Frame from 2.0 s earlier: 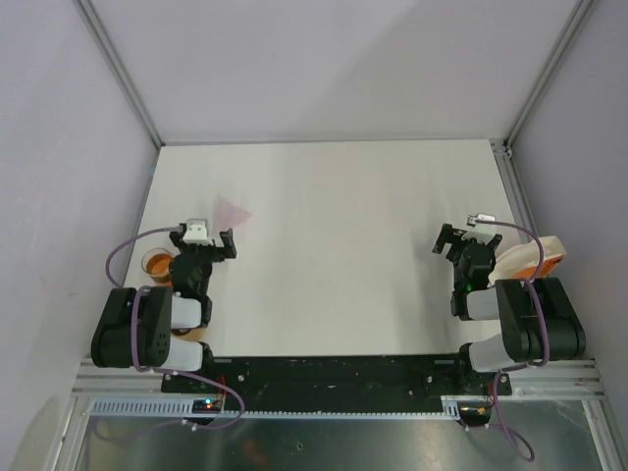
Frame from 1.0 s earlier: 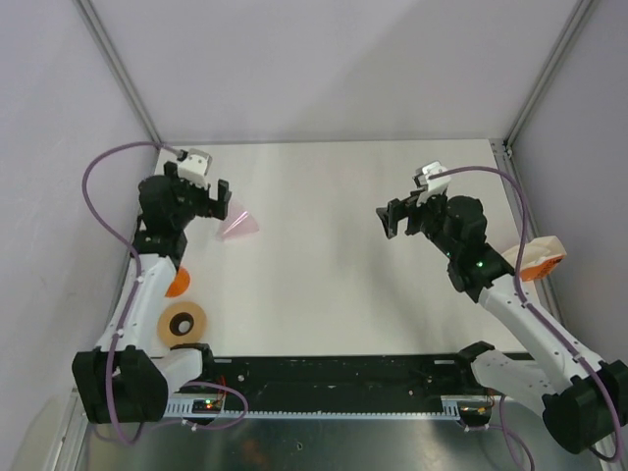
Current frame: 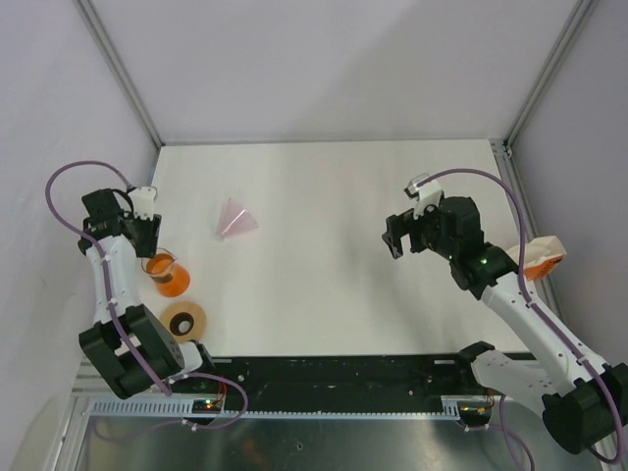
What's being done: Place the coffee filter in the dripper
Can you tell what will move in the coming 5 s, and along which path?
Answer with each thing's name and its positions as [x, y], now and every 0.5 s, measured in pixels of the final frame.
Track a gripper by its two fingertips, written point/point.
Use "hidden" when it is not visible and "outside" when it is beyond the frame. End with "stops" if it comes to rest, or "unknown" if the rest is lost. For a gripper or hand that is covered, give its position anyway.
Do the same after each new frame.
orange glass carafe: [168, 273] [171, 264] [161, 246] [265, 227] [331, 251] [337, 257] stops
robot's left gripper: [137, 248]/[154, 250] [151, 253]/[151, 253] [143, 234]/[143, 234] [241, 184]/[241, 184] [329, 233]/[329, 233] [335, 238]/[335, 238] [332, 233]/[339, 250] [262, 190]/[285, 218] [143, 285]/[175, 295] [154, 307]/[177, 314] [157, 307]/[174, 311]
robot's right gripper: [383, 235]/[413, 219] [383, 237]/[413, 221] [381, 238]/[411, 221] [399, 229]/[431, 218] [420, 228]/[452, 227] [416, 230]/[448, 228] [416, 230]/[448, 228] [414, 230]/[446, 228] [406, 228]/[436, 226] [388, 227]/[418, 223] [386, 228]/[418, 224]

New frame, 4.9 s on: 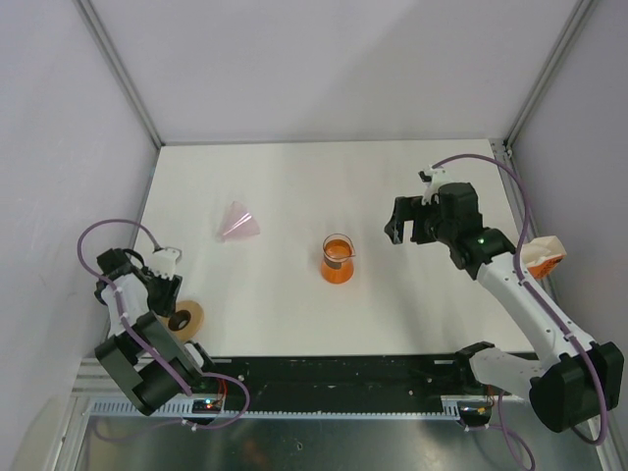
wooden ring holder: [181, 321] [182, 323] [184, 323] [189, 317] [228, 260] [299, 237] [333, 237] [335, 242] stops
robot's left gripper: [157, 306]/[174, 311] [152, 307]/[172, 312] [157, 319]/[182, 327] [169, 318]/[178, 320] [187, 248]/[198, 255] [305, 219]/[312, 230] [326, 221]/[332, 231] [329, 226]/[334, 236] [330, 231]/[336, 240] [329, 223]/[340, 243] [302, 171]/[326, 190]
robot's right gripper: [386, 228]/[418, 224] [385, 230]/[417, 225] [381, 229]/[412, 225] [382, 232]/[413, 227] [382, 238]/[414, 231] [399, 243]/[432, 236] [408, 242]/[441, 236] stops

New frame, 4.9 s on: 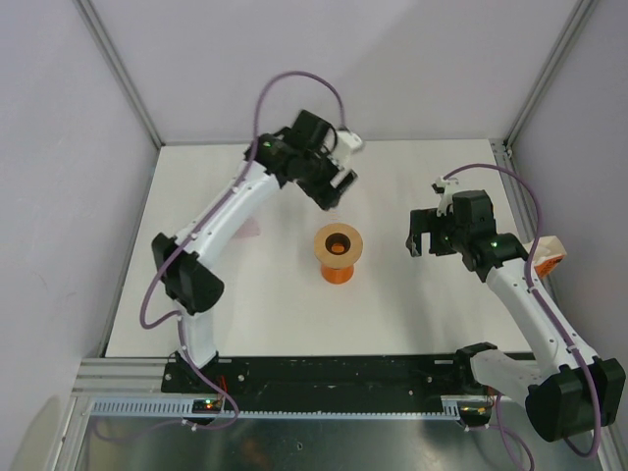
pink transparent cone dripper: [239, 223] [237, 221] [233, 219] [229, 226] [223, 230] [219, 227] [228, 211] [247, 200] [272, 195] [300, 203] [332, 215]
robot's left gripper: [315, 182]/[335, 203] [226, 185]/[257, 187] [216, 202]/[244, 202] [212, 213]/[231, 213] [209, 223]/[213, 224] [201, 219]/[201, 219] [207, 207]/[207, 207] [229, 187]/[229, 187] [257, 191]/[257, 191] [284, 199]/[284, 199] [317, 213]/[317, 213]
robot's right gripper: [408, 243]/[441, 238] [409, 243]/[441, 239] [409, 243]/[442, 238] [409, 243]/[442, 238] [410, 242]/[443, 238] [410, 242]/[442, 238] [405, 237]/[438, 233] [333, 220]/[360, 209] [278, 190]/[303, 181] [320, 193]/[321, 193] [353, 211]/[353, 211]

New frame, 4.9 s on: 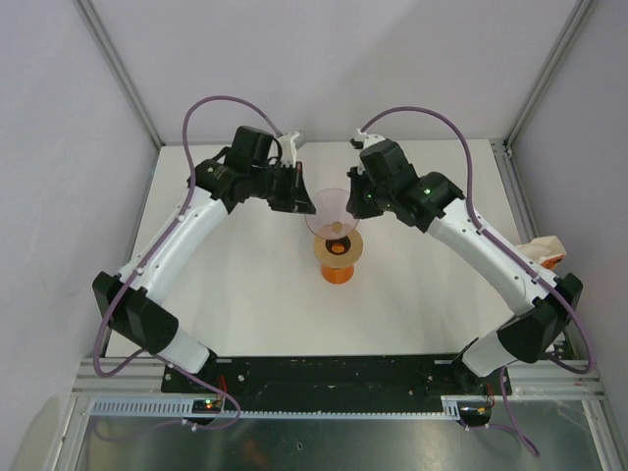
pink transparent cone dripper: [332, 214] [335, 220] [336, 225] [336, 228] [337, 229] [338, 229] [338, 229] [338, 227] [332, 227] stops
robot's left gripper: [314, 210]/[314, 210] [319, 219]/[319, 219] [318, 223]/[318, 223] [318, 228]/[318, 228] [320, 229]/[320, 229] [322, 229]/[322, 229] [322, 232]/[322, 232] [322, 226]/[322, 226] [319, 225]/[322, 226] [317, 219]/[322, 220] [315, 218]/[323, 221]
robot's right gripper: [351, 207]/[351, 207] [354, 218]/[354, 218] [352, 221]/[353, 221] [353, 227]/[353, 227] [352, 227]/[352, 227] [352, 228]/[352, 228] [351, 229]/[352, 229] [351, 225]/[352, 225] [345, 223]/[345, 223] [341, 230]/[348, 229] [334, 224]/[355, 216]

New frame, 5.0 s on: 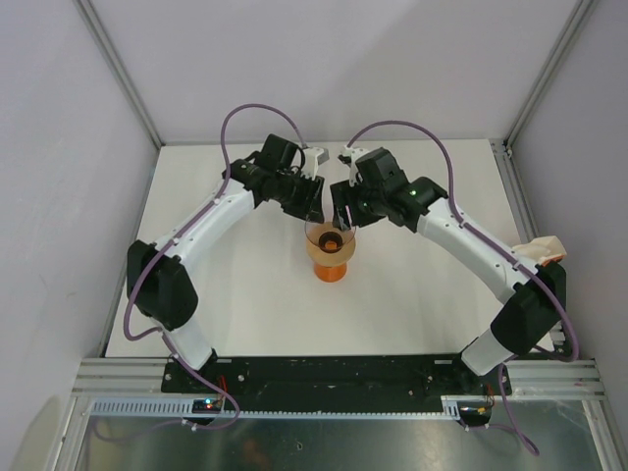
robot's left gripper: [315, 218]/[323, 221] [318, 207]/[328, 212] [324, 210]/[329, 214] [325, 211]/[329, 215] [328, 207]/[331, 210] [330, 210]/[333, 212] [329, 213]/[332, 215] [324, 198]/[340, 210] [301, 167]/[325, 183] [246, 186]/[275, 199] [239, 196]/[267, 209]
robot's right gripper: [334, 224]/[355, 217] [328, 242]/[337, 222] [321, 265]/[322, 248] [324, 265]/[325, 252] [332, 262]/[331, 238] [338, 255]/[338, 246] [337, 253]/[337, 248] [332, 257]/[339, 220] [392, 174]/[432, 161] [479, 198]/[506, 212] [501, 229]/[518, 241]

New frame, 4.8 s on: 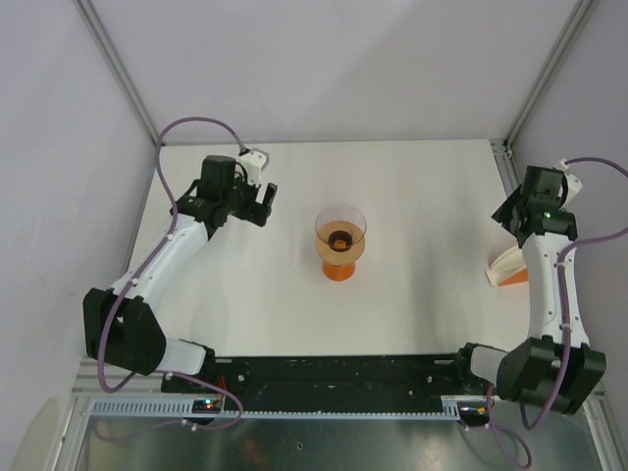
white paper coffee filter: [516, 259] [516, 259] [516, 259] [516, 259] [516, 259] [516, 259] [516, 259] [515, 258] [512, 257] [508, 255] [501, 248]
robot's right gripper: [504, 218]/[522, 232] [511, 254]/[519, 260] [517, 249]/[523, 255] [515, 249]/[521, 255] [519, 250]/[524, 255] [520, 247]/[524, 251] [519, 251]/[522, 254] [520, 255]/[520, 255] [528, 245]/[528, 245] [525, 239]/[525, 239] [516, 230]/[516, 230]

